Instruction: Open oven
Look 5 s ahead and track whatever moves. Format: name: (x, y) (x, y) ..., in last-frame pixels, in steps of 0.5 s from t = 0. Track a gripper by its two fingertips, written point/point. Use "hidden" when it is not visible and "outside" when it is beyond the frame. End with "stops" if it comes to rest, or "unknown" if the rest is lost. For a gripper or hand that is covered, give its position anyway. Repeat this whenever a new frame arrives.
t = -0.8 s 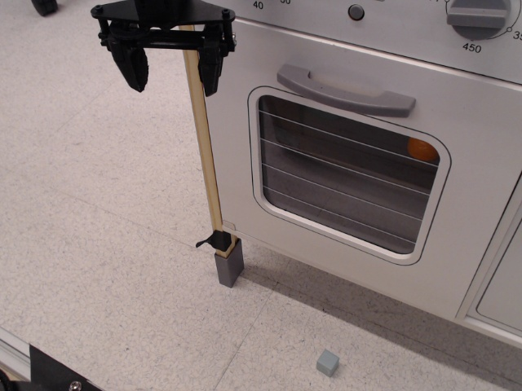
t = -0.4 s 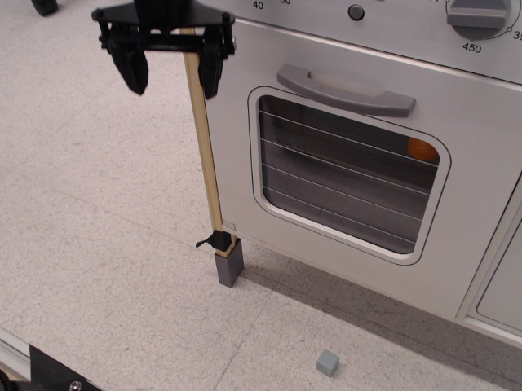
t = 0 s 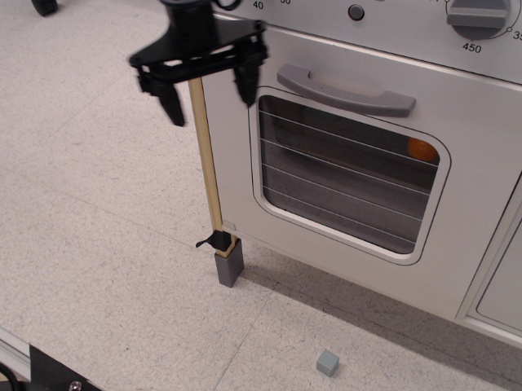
white oven door: (347, 169) (347, 169) (347, 168) (347, 168) (342, 177) (336, 187) (330, 197) (325, 203) (319, 207) (305, 213) (219, 227)
black gripper: (180, 125)/(249, 107) (251, 114)/(298, 76) (292, 124)/(332, 80) (308, 138)/(345, 91) (294, 130)/(335, 85) (276, 118)/(322, 75) (258, 106)/(309, 66) (266, 129)/(324, 87) (292, 175)/(358, 129) (293, 213)/(371, 169) (141, 225)/(227, 210)

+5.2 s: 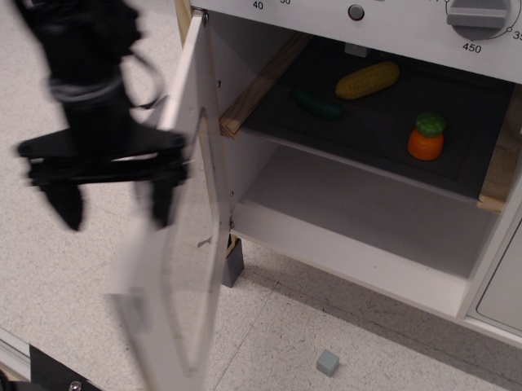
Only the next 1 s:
white oven door: (181, 233) (139, 229) (138, 228)
black gripper: (75, 230)/(162, 227) (25, 207)/(111, 206) (82, 152)/(175, 144)

